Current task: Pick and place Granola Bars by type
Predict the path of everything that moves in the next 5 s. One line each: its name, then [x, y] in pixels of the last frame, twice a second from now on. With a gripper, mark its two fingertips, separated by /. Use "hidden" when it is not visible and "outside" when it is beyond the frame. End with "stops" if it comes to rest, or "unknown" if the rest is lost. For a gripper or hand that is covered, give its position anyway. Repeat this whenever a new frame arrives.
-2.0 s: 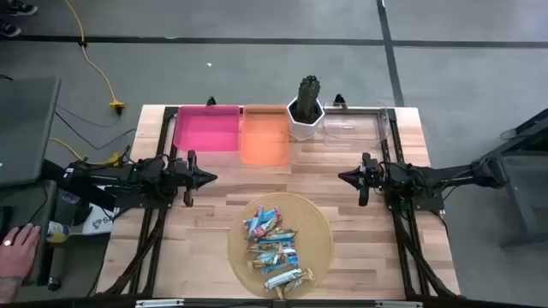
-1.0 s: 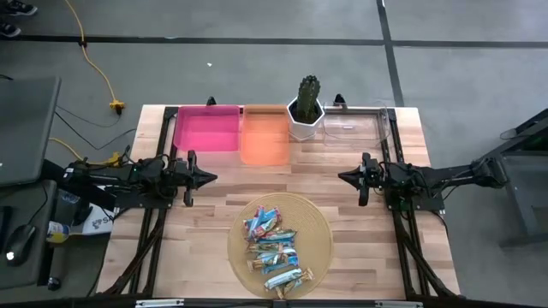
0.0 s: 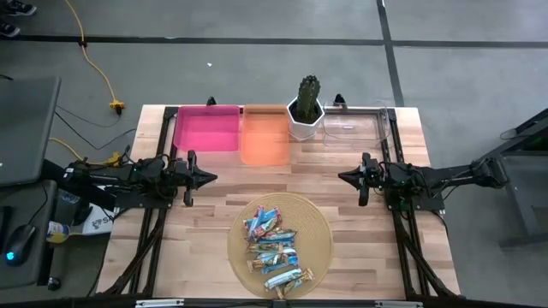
robot's left gripper: [217, 177]/[217, 177] [217, 177]/[217, 177] [208, 175]/[208, 175] [198, 164]/[198, 165] [210, 171]/[210, 171] [226, 186]/[227, 187] [243, 208]/[243, 209] [250, 214]/[250, 214] [252, 210]/[258, 214] [255, 206]/[264, 214] [253, 205]/[262, 212]

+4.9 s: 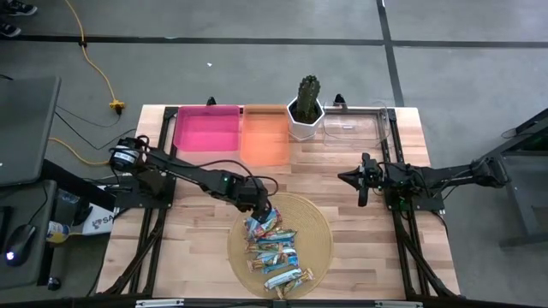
blue and pink granola bar: [255, 222] [255, 222] [255, 222] [253, 224] [253, 224] [255, 221] [257, 218] [241, 184] [224, 149] [208, 115] hidden
robot's left gripper: [253, 205]/[262, 212] [257, 208]/[266, 215] [257, 209]/[266, 216] [257, 213]/[265, 218] [259, 215]/[264, 218] [260, 217]/[263, 219] [262, 209]/[264, 211] [253, 168]/[255, 170] [210, 107]/[213, 109] [194, 100]/[198, 102] [215, 111]/[216, 114]

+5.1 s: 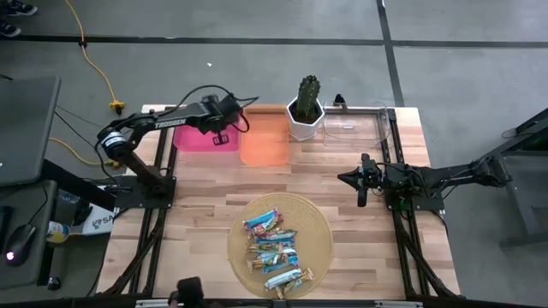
robot's left gripper: [219, 116]/[219, 120] [223, 131]/[223, 134] [225, 135]/[225, 138] [224, 131]/[225, 141] [241, 152]/[239, 160] [243, 198]/[239, 208] [254, 213]/[255, 226] [253, 210]/[256, 221] [256, 206]/[257, 217] [259, 209]/[260, 219] [258, 211]/[259, 221]

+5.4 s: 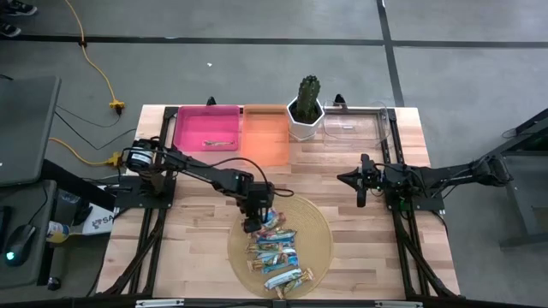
blue and pink granola bar: [261, 219] [259, 219] [258, 218] [255, 216] [259, 200] [274, 204] [278, 189] [258, 147] [228, 117] [210, 104] [210, 112]
robot's left gripper: [258, 215]/[259, 225] [257, 216]/[258, 224] [257, 219]/[257, 223] [254, 217]/[254, 219] [258, 201]/[258, 204] [274, 215]/[273, 218] [285, 190]/[285, 194] [253, 142]/[253, 146] [216, 100]/[218, 103] [204, 107]/[206, 109] [207, 120]/[208, 123]

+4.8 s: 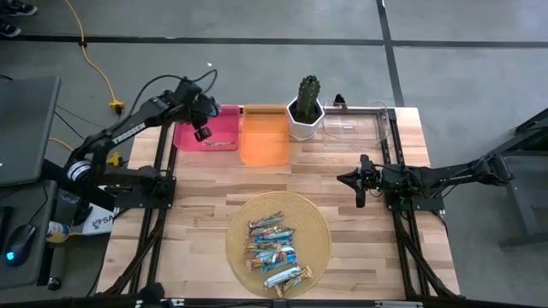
blue and pink granola bar: [210, 112] hidden [213, 131] [217, 132] stops
robot's left gripper: [206, 115]/[207, 117] [207, 125]/[207, 128] [217, 131]/[216, 134] [216, 132]/[216, 135] [216, 128]/[216, 135] [229, 131]/[230, 137] [235, 148]/[235, 153] [249, 183]/[249, 190] [259, 213]/[260, 221] [264, 219]/[265, 227] [262, 218]/[262, 231]

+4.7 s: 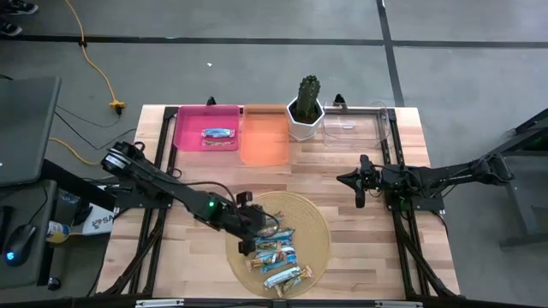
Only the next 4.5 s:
robot's left gripper: [262, 219]/[263, 228] [262, 214]/[263, 227] [266, 207]/[268, 220] [270, 212]/[270, 224] [270, 210]/[271, 222] [268, 211]/[269, 223] [268, 212]/[269, 221] [268, 215]/[268, 219] [268, 219]/[268, 220] [267, 223]/[267, 225]

